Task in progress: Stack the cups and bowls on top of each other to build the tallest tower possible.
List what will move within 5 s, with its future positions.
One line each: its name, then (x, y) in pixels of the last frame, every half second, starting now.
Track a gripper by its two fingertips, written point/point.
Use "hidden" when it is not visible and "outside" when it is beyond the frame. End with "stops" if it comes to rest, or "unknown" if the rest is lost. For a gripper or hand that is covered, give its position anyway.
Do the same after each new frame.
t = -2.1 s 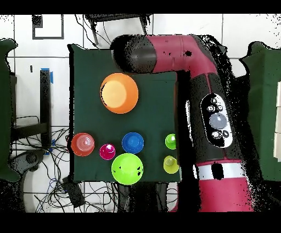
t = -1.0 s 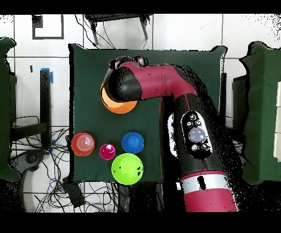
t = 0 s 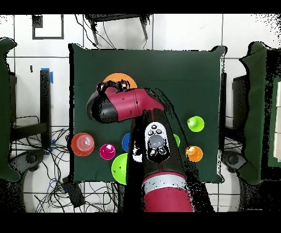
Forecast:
large orange bowl: (119, 93) (119, 93) (119, 94) (119, 95) (119, 95) (119, 95) (119, 94) (122, 91) (126, 87) stops
gripper: (111, 81)/(121, 80) (109, 91)/(118, 91) (109, 94)/(118, 96) (101, 102)/(109, 105) (88, 110)/(96, 114) (87, 111)/(95, 115) (94, 109)/(101, 113) (95, 95)/(102, 99) (97, 78)/(105, 82) (100, 71)/(108, 74) (103, 69)/(111, 73)

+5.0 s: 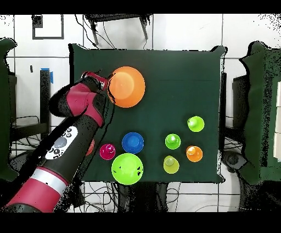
large orange bowl: (126, 87) (126, 87) (126, 87) (126, 87) (128, 86) (130, 86) (132, 85) stops
gripper: (103, 69)/(111, 73) (106, 70)/(113, 75) (101, 74)/(108, 79) (98, 78)/(105, 83) (98, 81)/(104, 87) (103, 81)/(109, 86) (106, 78)/(113, 83) (113, 71)/(120, 76) (122, 68)/(130, 72) (129, 73)/(136, 77) (135, 78)/(142, 82)

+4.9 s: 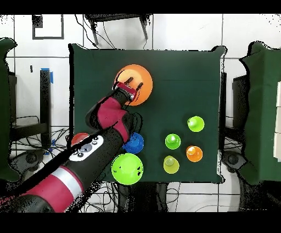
large orange bowl: (133, 85) (131, 86) (129, 88) (127, 90) (130, 91) (135, 91) (136, 91) stops
gripper: (133, 78)/(140, 82) (134, 80)/(141, 85) (129, 84)/(136, 88) (126, 87)/(133, 91) (129, 87)/(136, 91) (136, 88)/(142, 92) (138, 88)/(145, 92) (140, 87)/(147, 91) (141, 87)/(148, 91) (142, 87)/(149, 91) (144, 87)/(151, 90)

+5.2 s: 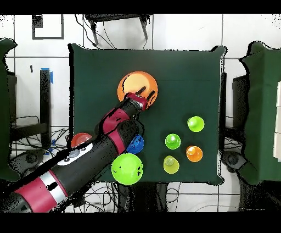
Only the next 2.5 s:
large orange bowl: (137, 91) (137, 91) (136, 90) (134, 89) stops
gripper: (146, 87)/(153, 90) (152, 92)/(160, 95) (148, 94)/(155, 98) (146, 95)/(153, 99) (138, 97)/(146, 101) (133, 98)/(141, 102)

